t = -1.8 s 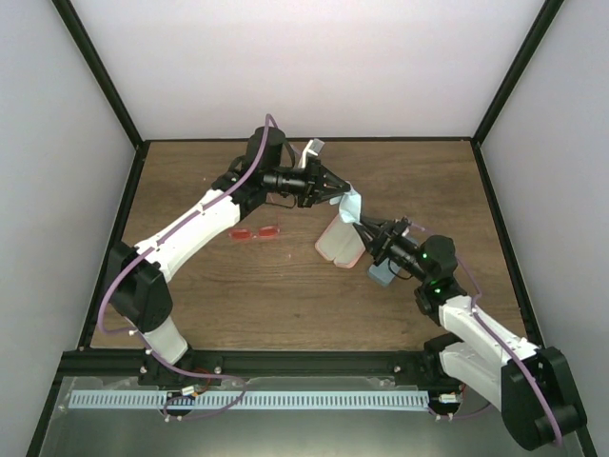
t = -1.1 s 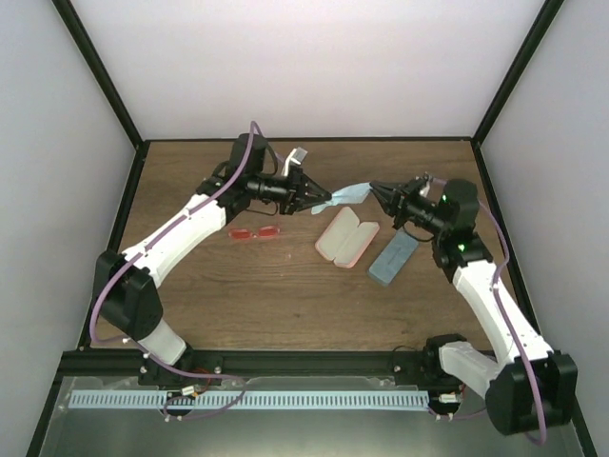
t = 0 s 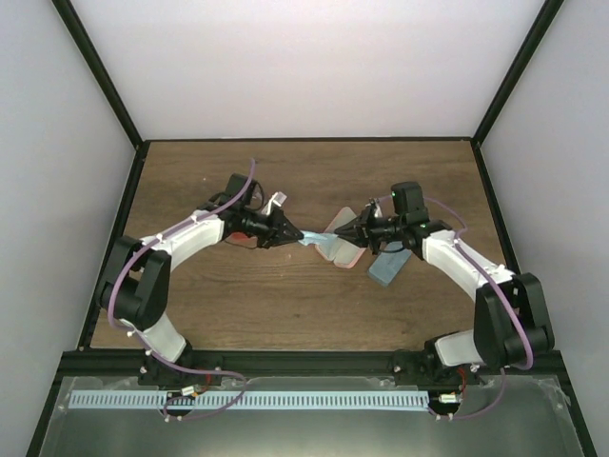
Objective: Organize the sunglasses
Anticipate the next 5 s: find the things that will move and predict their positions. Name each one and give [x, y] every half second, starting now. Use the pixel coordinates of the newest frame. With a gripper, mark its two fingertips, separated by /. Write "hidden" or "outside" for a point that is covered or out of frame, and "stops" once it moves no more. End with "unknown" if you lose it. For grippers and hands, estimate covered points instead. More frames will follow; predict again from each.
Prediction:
light blue cleaning cloth: [322, 241] [307, 272] [310, 289] [308, 260] [318, 279] [321, 288] [322, 290] [323, 292] stops
robot's left gripper: [303, 238]/[303, 237] [289, 281]/[289, 281] [281, 291]/[282, 290] [289, 240]/[292, 238] [278, 254]/[298, 240] [277, 256]/[298, 242] [296, 259]/[301, 258] [313, 264]/[321, 264] [310, 276]/[318, 275] [306, 279]/[315, 278] [295, 265]/[316, 269]
robot's right gripper: [335, 233]/[335, 233] [326, 275]/[326, 275] [327, 282]/[327, 282] [319, 262]/[319, 262] [329, 282]/[329, 282] [336, 304]/[341, 307] [333, 292]/[341, 296] [337, 285]/[337, 285] [331, 283]/[331, 283] [326, 279]/[326, 279] [328, 286]/[328, 286]

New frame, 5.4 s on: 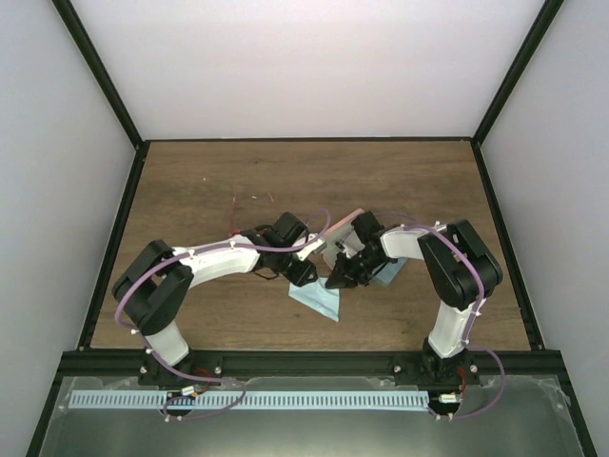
robot's left gripper: [309, 273]/[317, 279] [307, 282]/[313, 288] [312, 287]/[314, 289] [310, 289]/[310, 289] [305, 279]/[310, 284] [303, 287]/[308, 292] [304, 287]/[309, 291] [304, 282]/[312, 289] [305, 281]/[311, 286] [308, 283]/[310, 285] [305, 280]/[307, 282]

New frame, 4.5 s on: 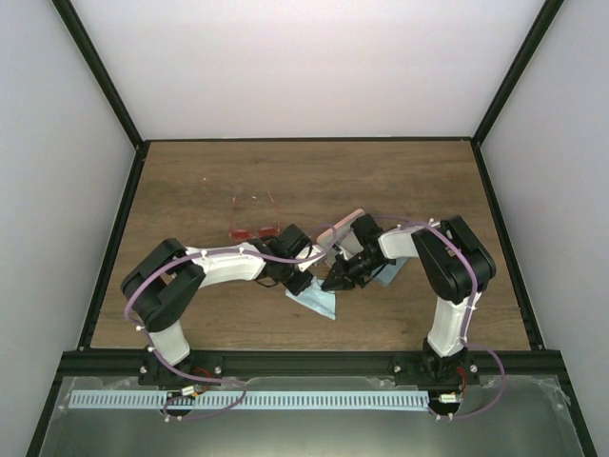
robot's left gripper: [308, 283]/[310, 285] [305, 279]/[307, 281] [304, 274]/[310, 280] [303, 282]/[309, 287] [305, 284]/[306, 284] [301, 284]/[302, 285] [299, 277]/[299, 277] [294, 283]/[294, 283] stops
robot's right gripper: [323, 289]/[323, 289] [322, 289]/[322, 289] [322, 289]/[322, 289] [322, 289]/[322, 289] [322, 289]/[322, 289] [322, 289]/[322, 289] [321, 289]/[321, 289] [318, 284]/[325, 287] [326, 276]/[335, 279] [325, 298]/[331, 299] [326, 304]/[333, 305]

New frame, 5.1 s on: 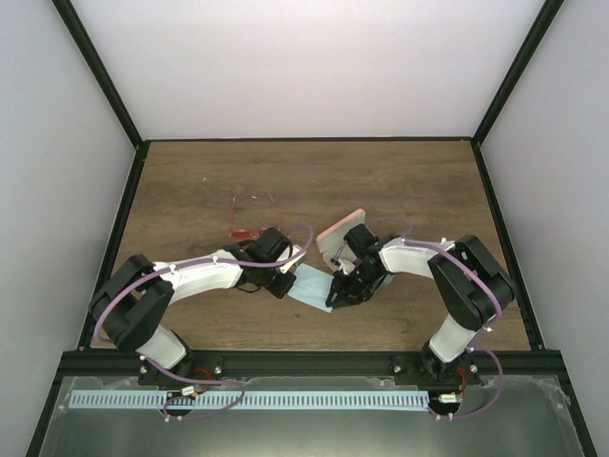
robot's left gripper: [292, 286]/[292, 286] [292, 284]/[292, 285] [293, 278]/[293, 278] [298, 271]/[299, 271] [298, 270]/[299, 270] [299, 269]/[299, 270] [299, 270]/[299, 270] [298, 273]/[298, 273] [295, 269]/[303, 275] [296, 276]/[297, 276] [295, 277]/[296, 277]
robot's right gripper: [327, 305]/[332, 306] [330, 305]/[330, 305] [331, 299]/[331, 299] [334, 293]/[334, 293] [338, 291]/[338, 291] [341, 288]/[341, 288] [341, 287]/[341, 287] [337, 285]/[345, 286] [338, 280]/[349, 281] [336, 288]/[344, 289] [341, 288]/[341, 288]

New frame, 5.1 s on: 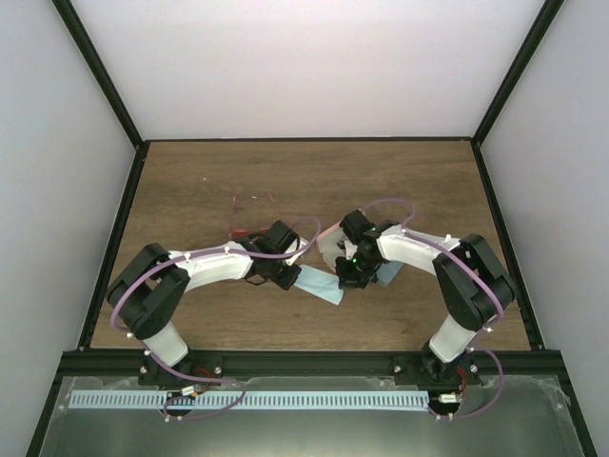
robot's left gripper: [295, 277]/[296, 277] [295, 277]/[296, 278] [295, 277]/[295, 278] [294, 278]/[294, 278] [294, 276]/[294, 277] [293, 277]/[294, 277] [299, 269]/[302, 272] [296, 271]/[308, 279] [299, 273]/[306, 277] [301, 276]/[302, 277] [296, 285]/[296, 285]

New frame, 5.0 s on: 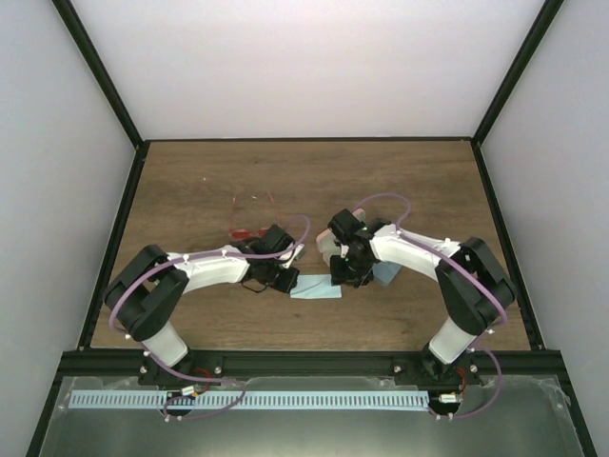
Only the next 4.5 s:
robot's left gripper: [296, 285]/[296, 285] [294, 287]/[295, 287] [294, 287]/[294, 288] [294, 287]/[294, 288] [293, 288]/[293, 289] [288, 295]/[296, 298] [287, 274]/[310, 285] [312, 219]/[338, 238] [326, 231]/[329, 232] [312, 251]/[331, 250]
robot's right gripper: [332, 284]/[347, 284] [331, 287]/[345, 287] [328, 287]/[340, 287] [328, 288]/[332, 288] [333, 289]/[333, 289] [330, 291]/[344, 291] [345, 249]/[359, 252] [362, 230]/[376, 236] stops

